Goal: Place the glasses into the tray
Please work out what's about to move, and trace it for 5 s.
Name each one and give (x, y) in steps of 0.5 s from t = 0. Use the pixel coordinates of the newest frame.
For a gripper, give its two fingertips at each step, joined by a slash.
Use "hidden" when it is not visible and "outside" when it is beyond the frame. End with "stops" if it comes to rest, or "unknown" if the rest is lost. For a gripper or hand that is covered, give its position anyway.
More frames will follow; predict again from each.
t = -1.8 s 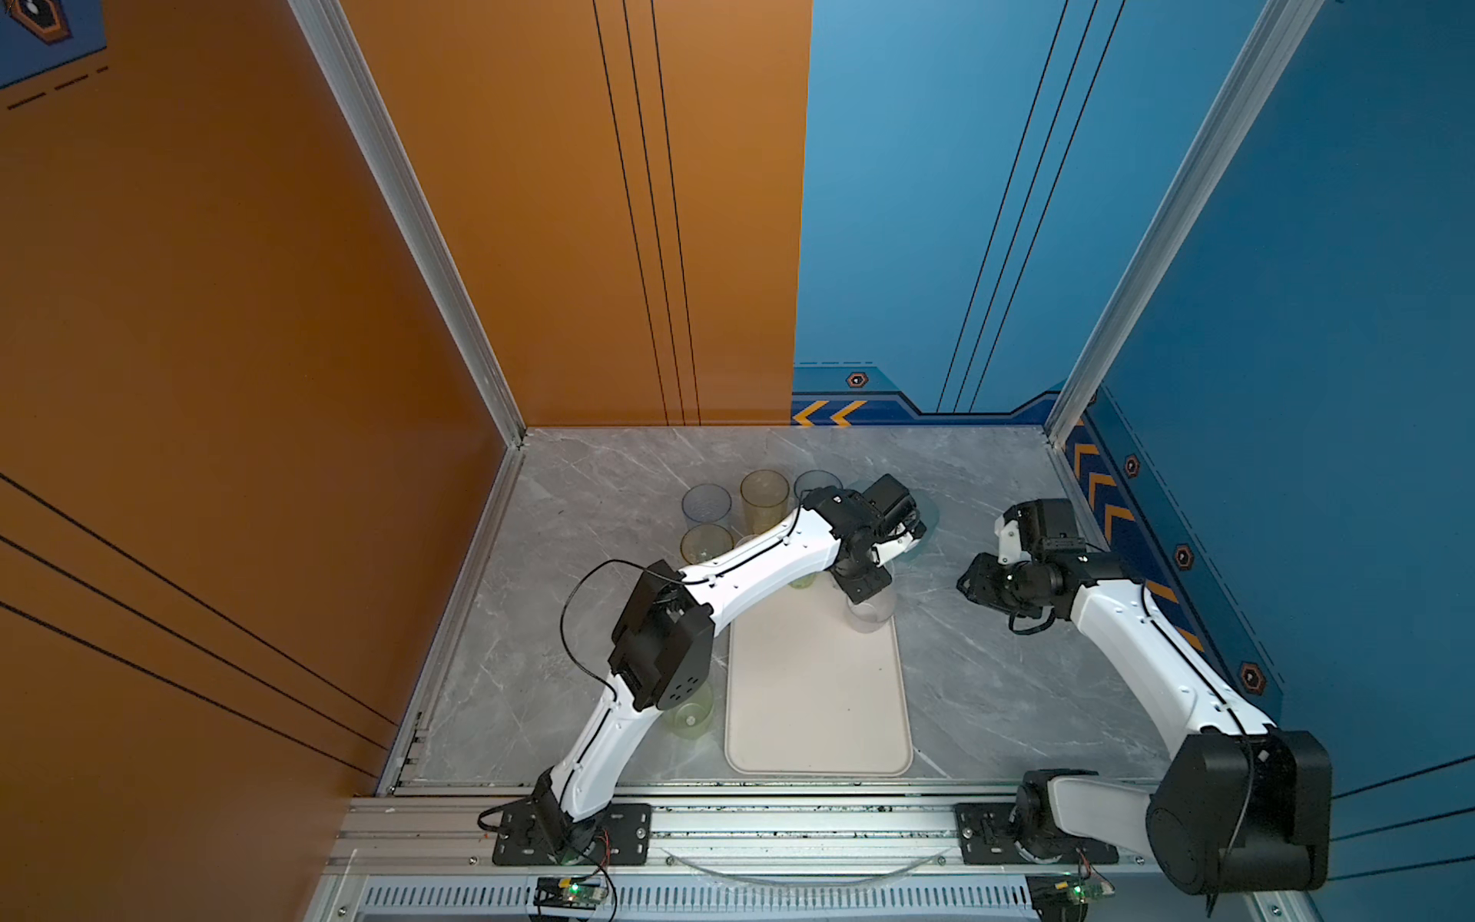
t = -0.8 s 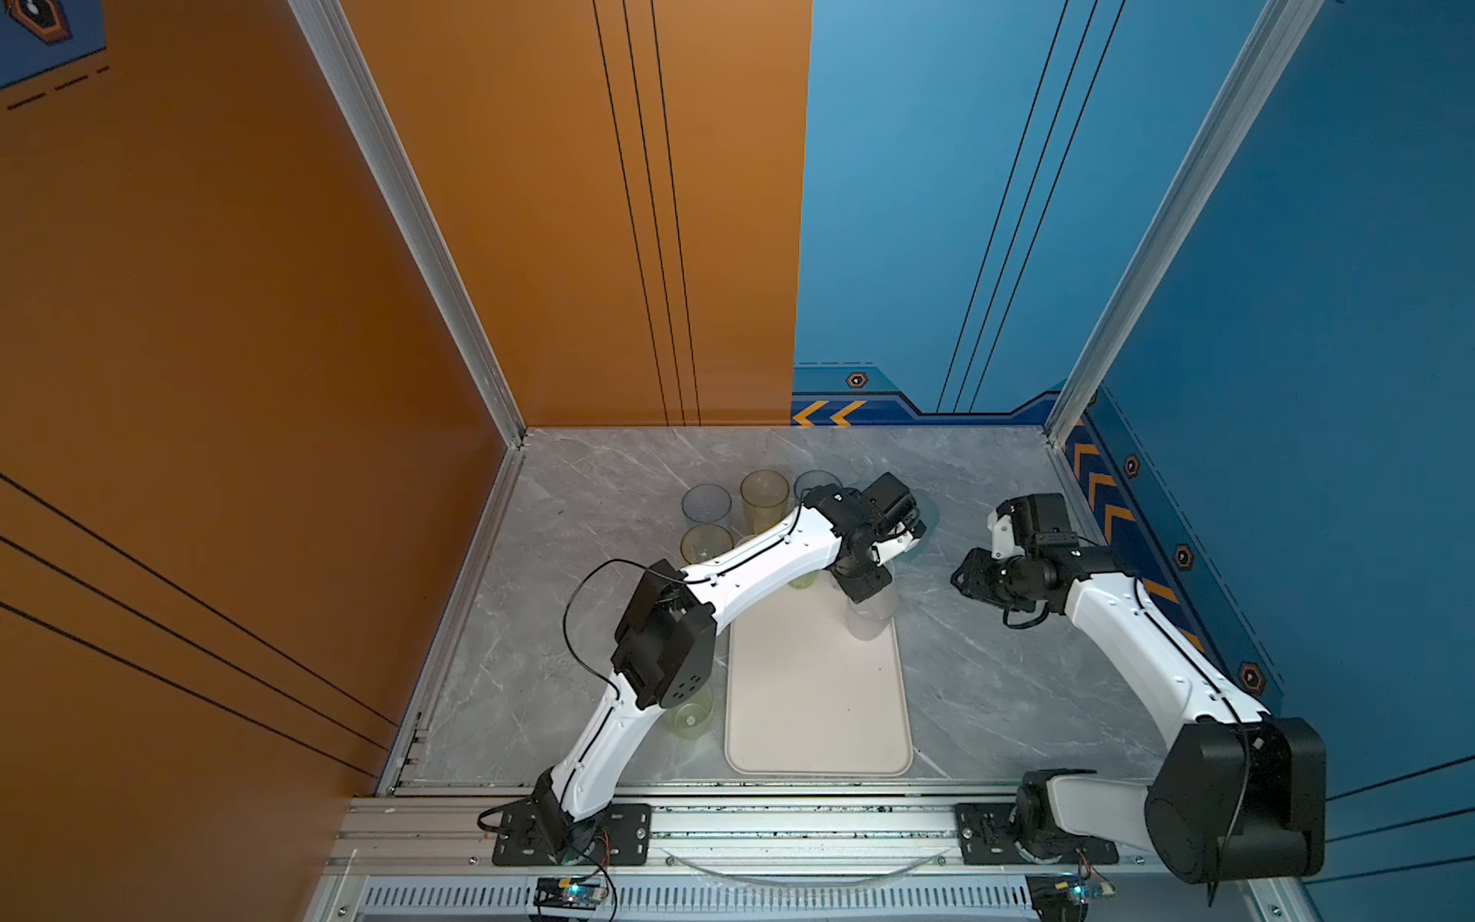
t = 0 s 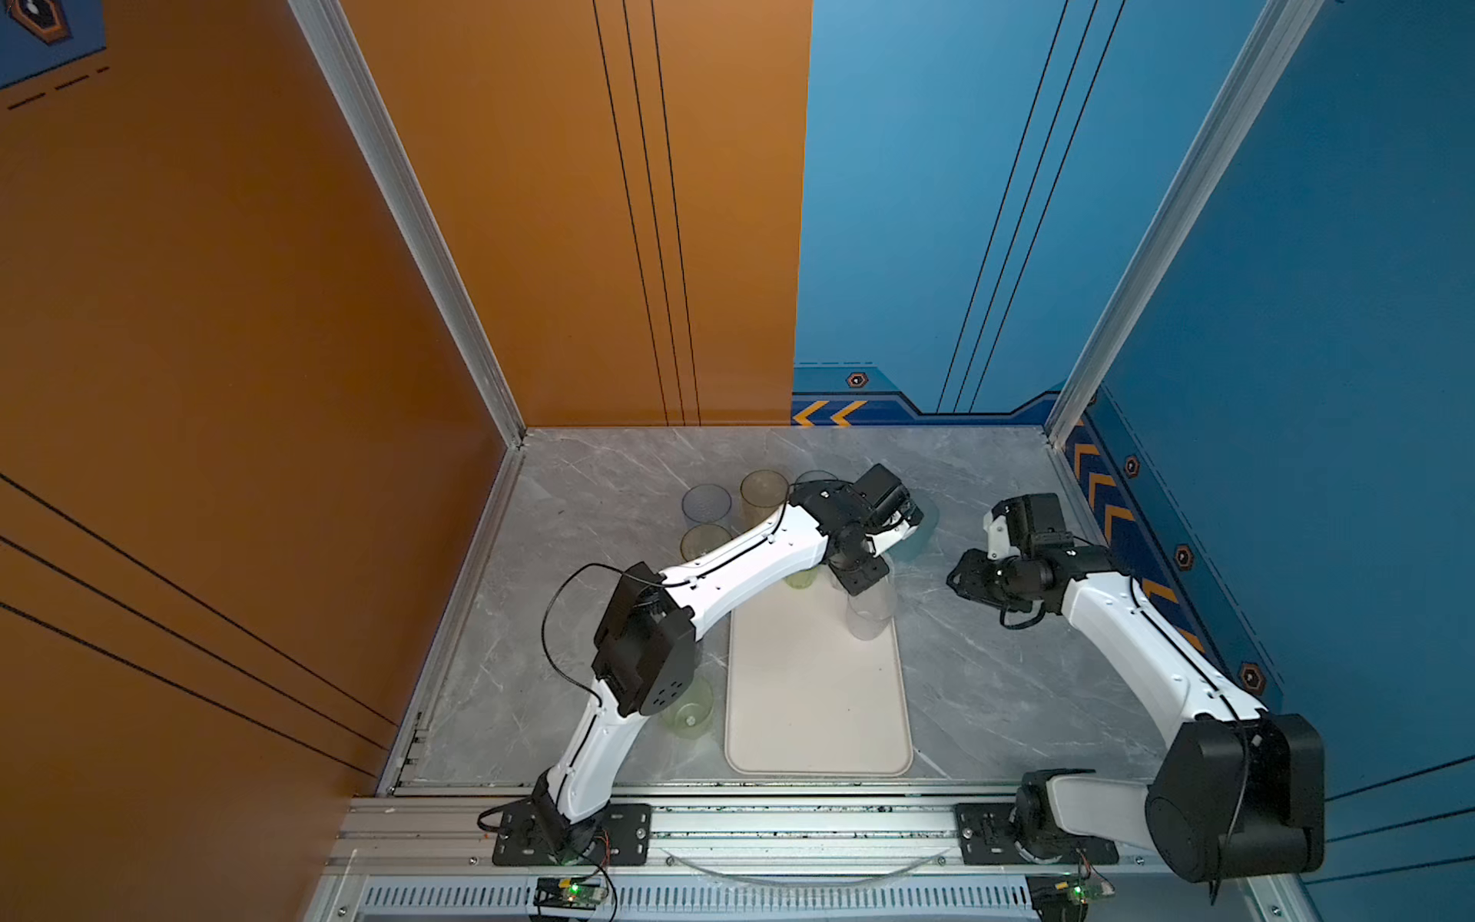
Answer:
robot's left gripper: (855, 564)/(864, 575) (826, 544)/(835, 554) (715, 531)/(732, 539) (645, 544)/(666, 549) (636, 550)/(657, 555) (626, 556)/(648, 560) (612, 560)/(635, 564) stops
robot's right gripper: (951, 581)/(975, 588) (944, 581)/(968, 587) (911, 562)/(937, 560) (831, 620)/(854, 606) (772, 670)/(793, 651) (767, 686)/(786, 667) (740, 696)/(753, 683) (717, 691)/(727, 681) (708, 685)/(716, 677) stops

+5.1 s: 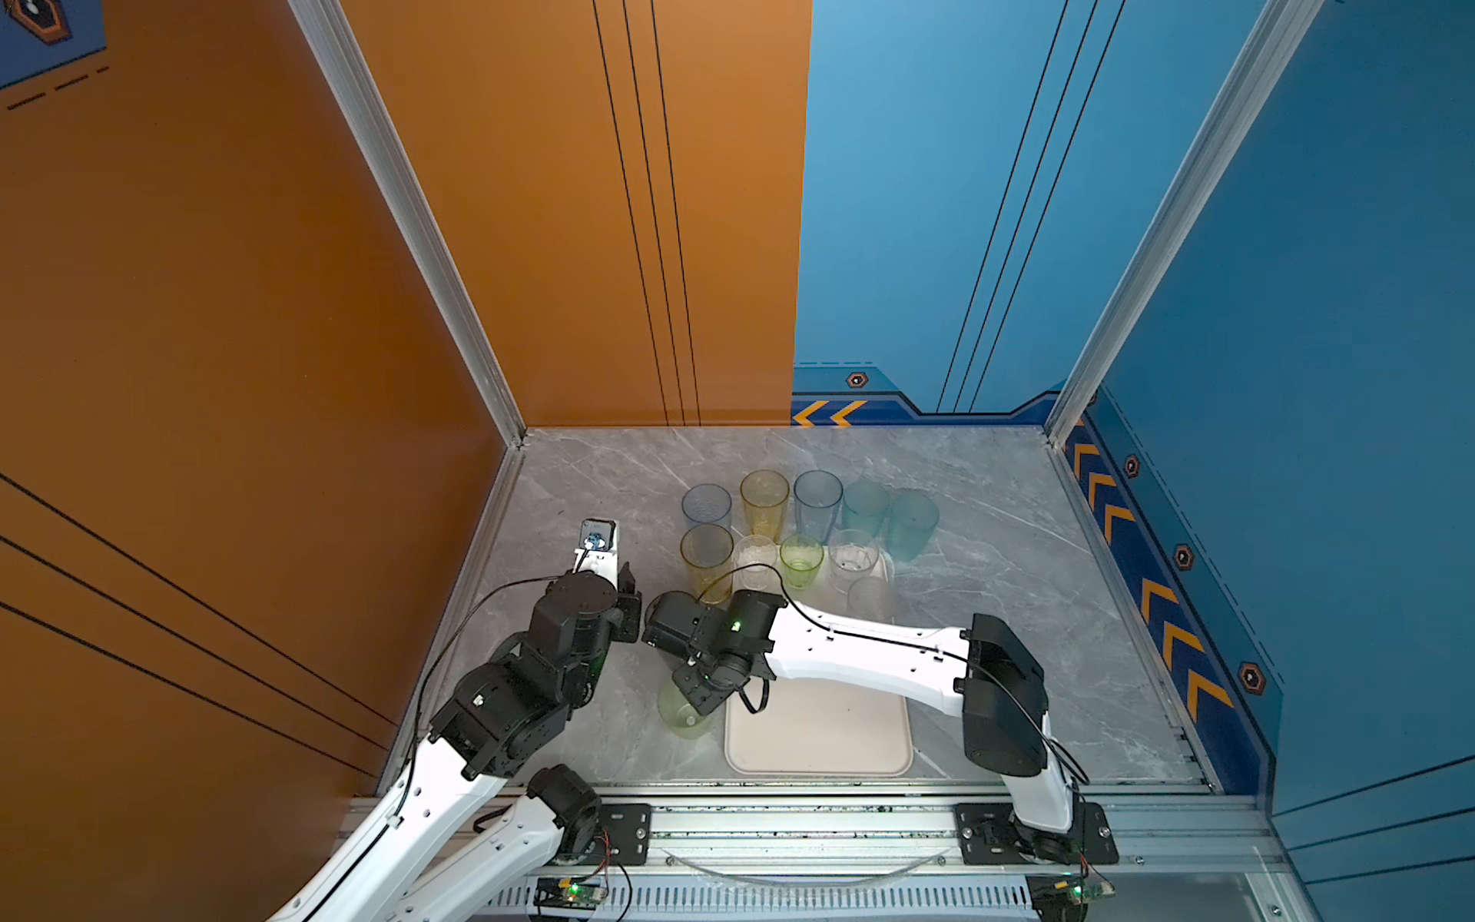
pale green glass: (687, 705) (687, 705) (688, 700) (712, 680) (768, 643) (801, 609) (806, 603) stops
robot's right gripper: (704, 685)/(710, 680) (706, 683)/(708, 681) (708, 681)/(710, 680) (727, 661)/(728, 660) (802, 619)/(803, 618) (825, 594)/(826, 593) (832, 587)/(833, 587) (837, 584)/(838, 583) stops

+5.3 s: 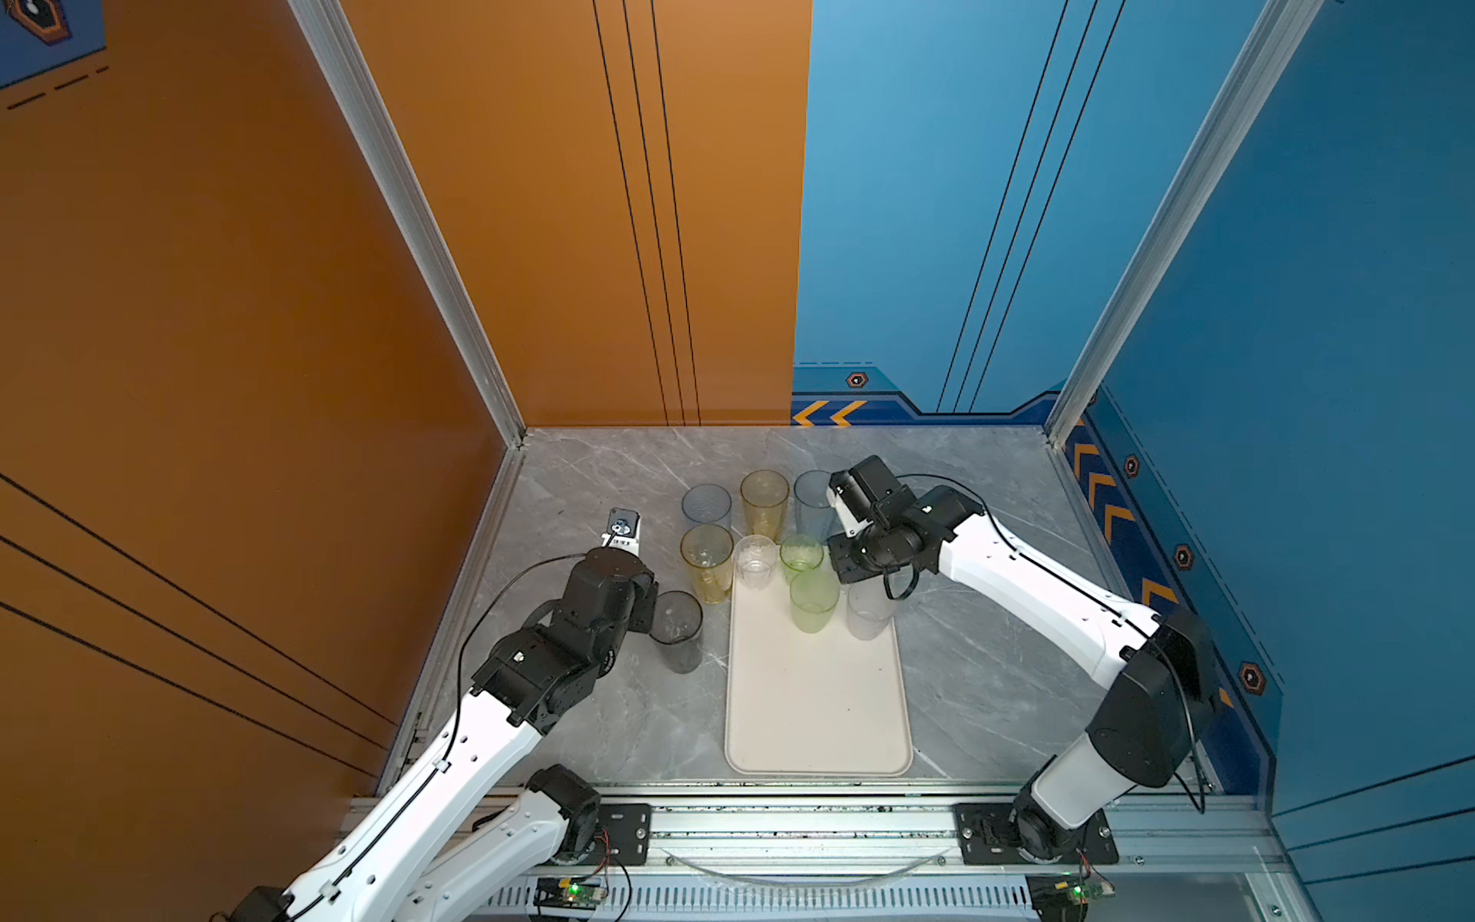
teal glass: hidden (910, 523) (910, 523) (910, 523) (910, 523) (909, 523) (914, 514) (918, 505) (821, 547) (765, 599) (756, 602)
robot's right gripper: (837, 564)/(852, 560) (893, 533)/(909, 532) (943, 518)/(960, 520) (940, 521)/(955, 524) (934, 511)/(946, 513) (931, 510)/(938, 511) (939, 511)/(940, 511) (967, 483)/(968, 483) (836, 534)/(837, 533) (781, 573)/(782, 572) (776, 574)/(777, 574)

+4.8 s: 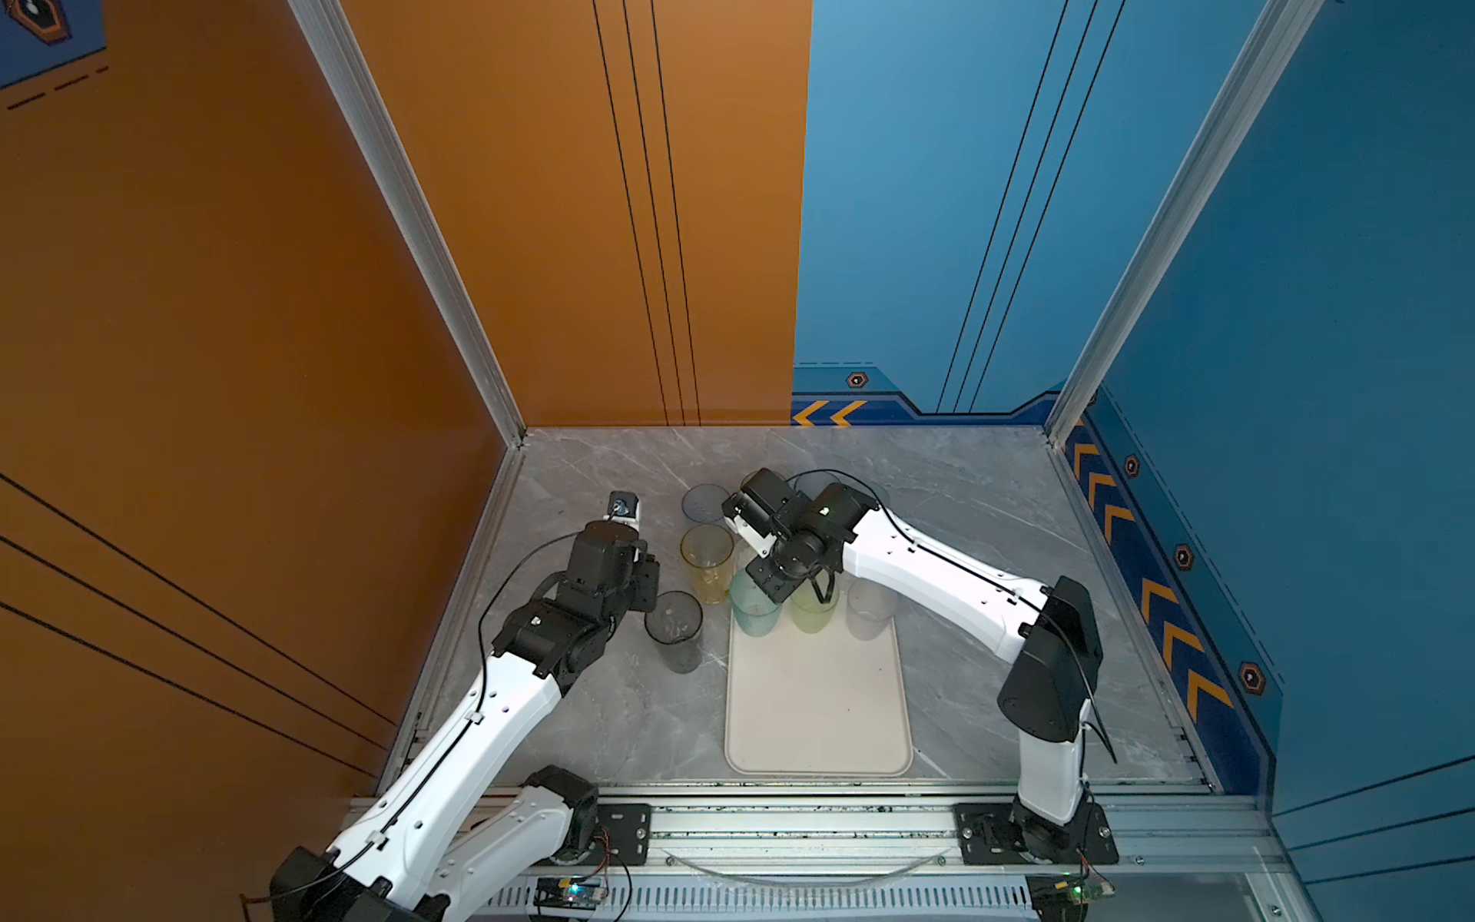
robot's right gripper: (774, 574)/(774, 573) (773, 574)/(774, 573) (770, 577)/(771, 576) (773, 573)/(774, 572) (768, 575)/(774, 570) (765, 576)/(776, 567) (768, 557)/(782, 547) (857, 493)/(875, 489) (890, 483)/(904, 482) (890, 482)/(900, 482) (887, 493)/(896, 492)

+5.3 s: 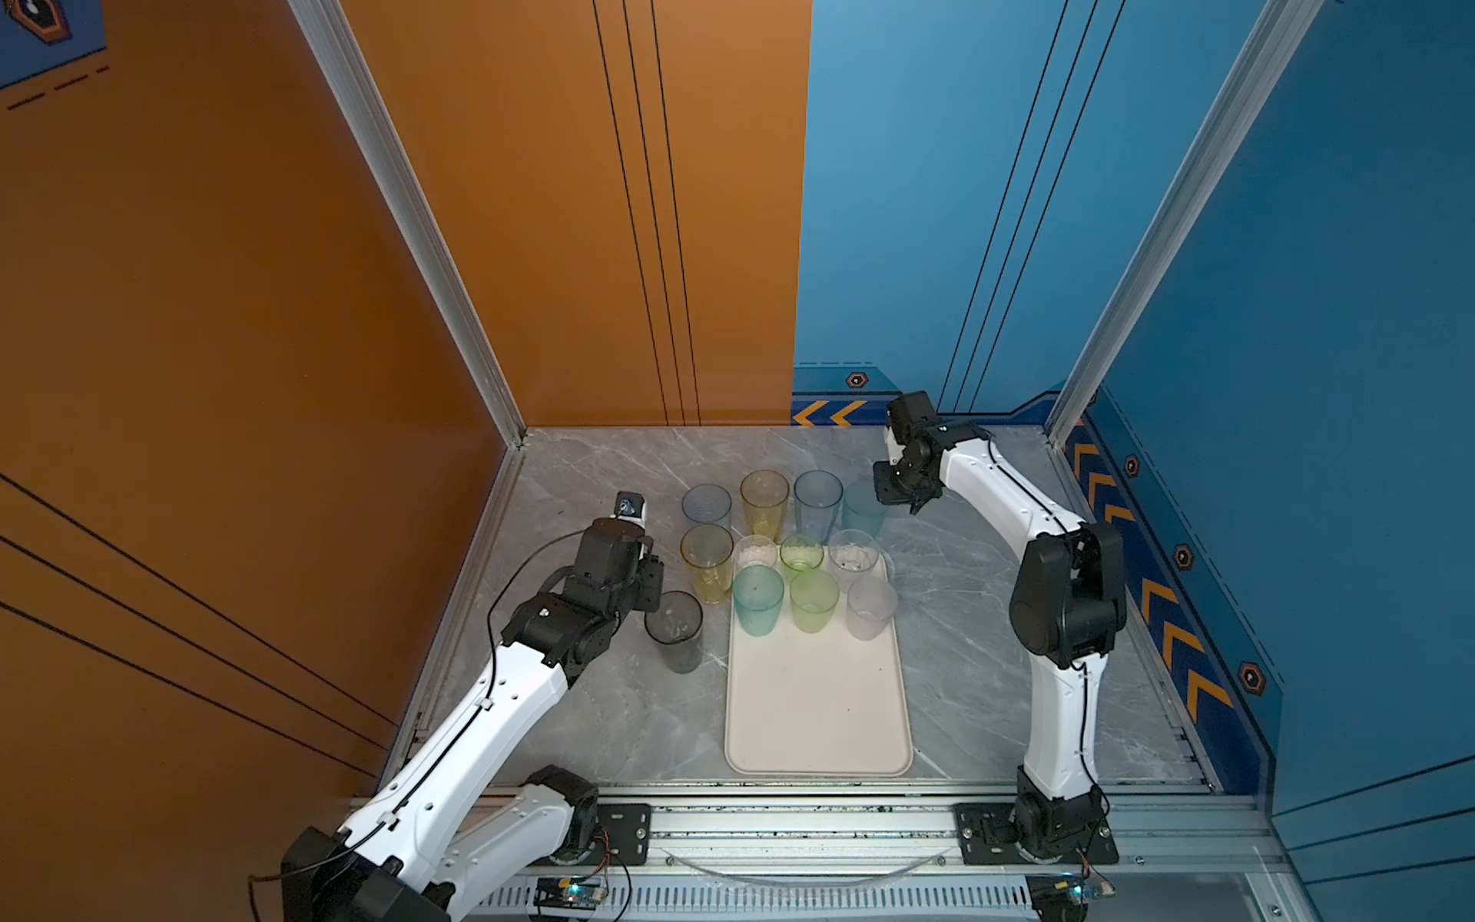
teal glass: (864, 509) (867, 509) (864, 509) (887, 506) (887, 509) (821, 597) (776, 659) (764, 664) (758, 659) stops
robot's right gripper: (887, 495)/(896, 494) (886, 497)/(892, 497) (889, 498)/(890, 498) (909, 500)/(910, 499) (944, 481)/(945, 480) (837, 589)/(838, 588) (793, 638)/(794, 637) (781, 641)/(782, 640) (776, 635)/(777, 634) stops

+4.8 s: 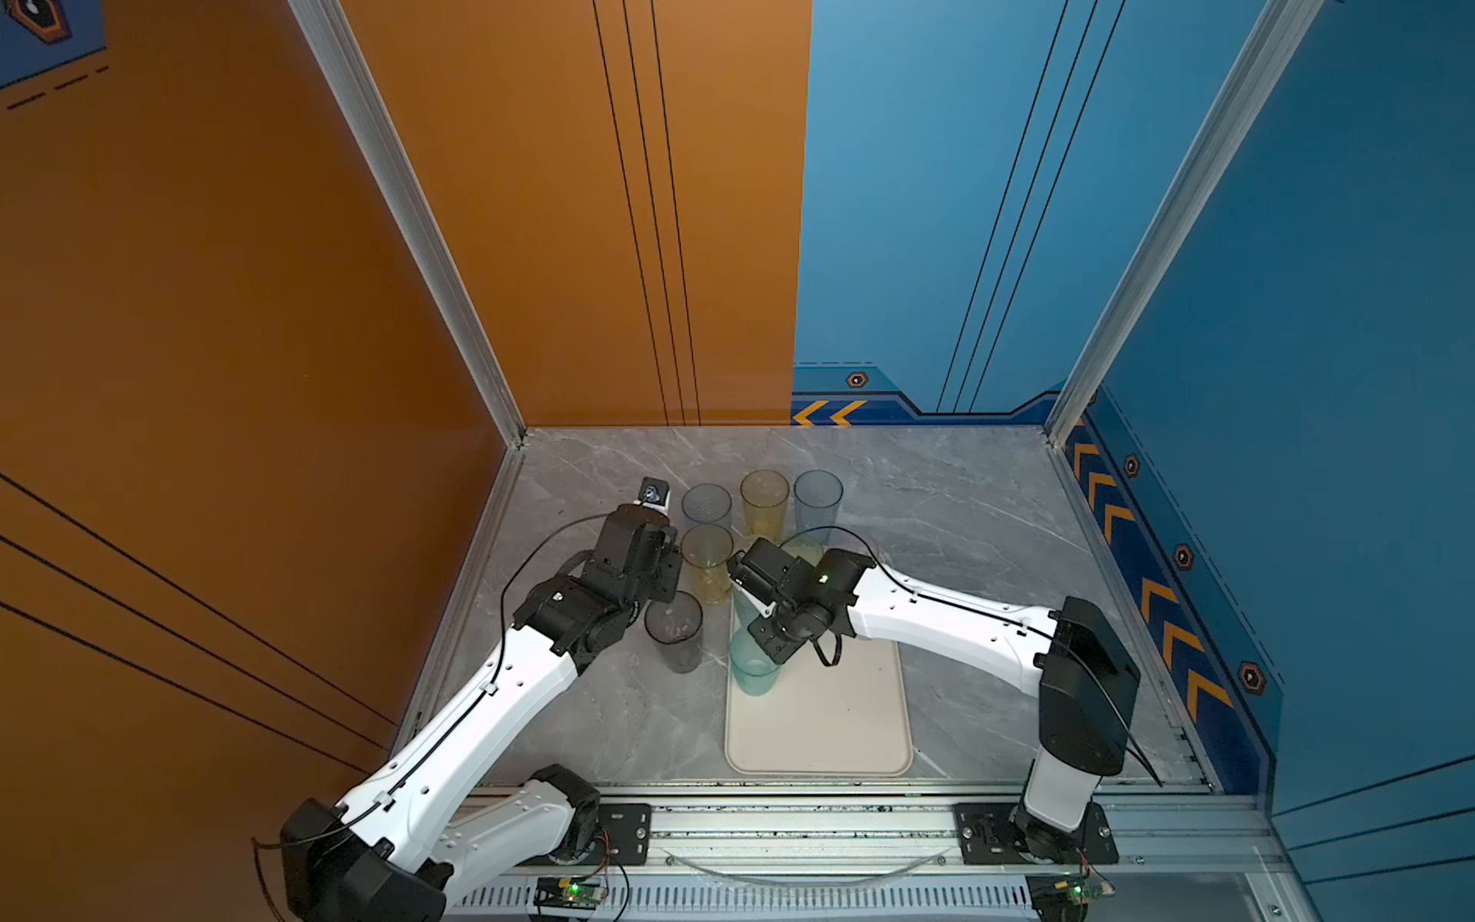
robot's left gripper: (644, 544)/(668, 550) (642, 544)/(667, 550) (641, 544)/(665, 549) (641, 544)/(666, 549) (637, 553)/(661, 558) (629, 570)/(652, 576) (641, 593)/(661, 596) (643, 605)/(660, 608) (647, 610)/(659, 612) (653, 613)/(655, 614) (645, 612)/(646, 612)
robot's right gripper: (773, 633)/(775, 632) (771, 626)/(772, 625) (771, 624)/(773, 623) (765, 627)/(773, 620) (766, 616)/(779, 605) (808, 593)/(825, 582) stops

